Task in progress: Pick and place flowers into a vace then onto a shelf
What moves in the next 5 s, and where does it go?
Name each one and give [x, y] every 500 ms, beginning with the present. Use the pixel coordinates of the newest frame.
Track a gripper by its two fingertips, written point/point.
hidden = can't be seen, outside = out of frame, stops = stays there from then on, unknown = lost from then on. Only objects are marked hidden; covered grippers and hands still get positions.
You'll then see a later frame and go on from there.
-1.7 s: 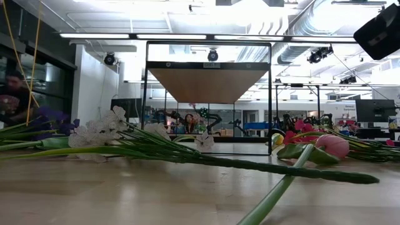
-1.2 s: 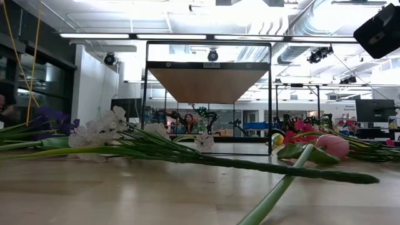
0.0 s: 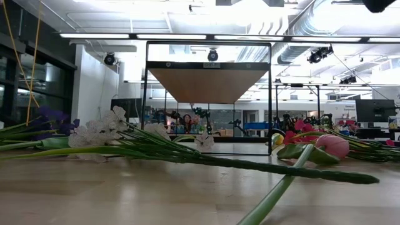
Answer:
left gripper: outside outside outside outside outside [81, 20]/[88, 20] [19, 59]/[34, 66] [0, 74]/[7, 76] [0, 70]/[5, 69] [0, 65]/[4, 61] [0, 82]/[5, 81]

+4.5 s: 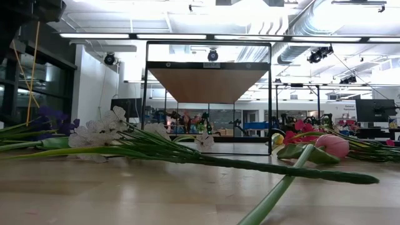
purple flower bunch: [39, 126] [39, 126] [39, 126] [39, 126] [39, 126] [38, 127] [38, 128] [38, 128] [36, 125] [38, 109] [63, 65]
left gripper: [0, 65]/[4, 61] [0, 82]/[5, 81] [0, 99]/[6, 101] [0, 115]/[7, 118] [0, 126]/[13, 125] [0, 136]/[16, 129] [0, 136]/[11, 132] [1, 134]/[7, 133] [1, 132]/[6, 131] [5, 118]/[11, 117] [27, 75]/[33, 74]

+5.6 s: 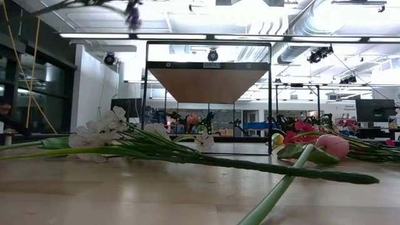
purple flower bunch: [100, 5] hidden hidden hidden hidden hidden hidden hidden hidden [111, 1] [111, 2]

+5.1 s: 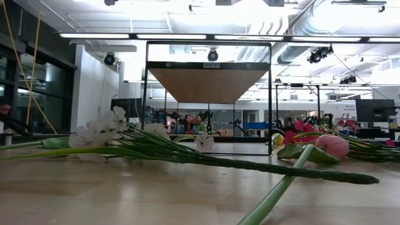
purple flower bunch: [111, 2] [110, 2] [108, 2] [104, 2] [100, 2] [97, 4] [96, 5] [94, 5] hidden hidden hidden

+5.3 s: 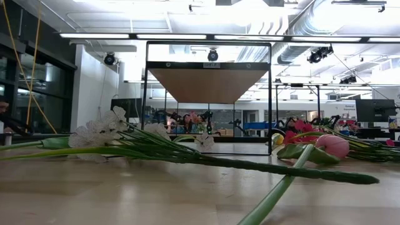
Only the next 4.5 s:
left gripper: outside outside outside outside [86, 96]/[117, 81] [82, 104]/[115, 90] [75, 116]/[111, 104] [64, 127]/[101, 117] [57, 133]/[92, 125] [51, 140]/[89, 136]

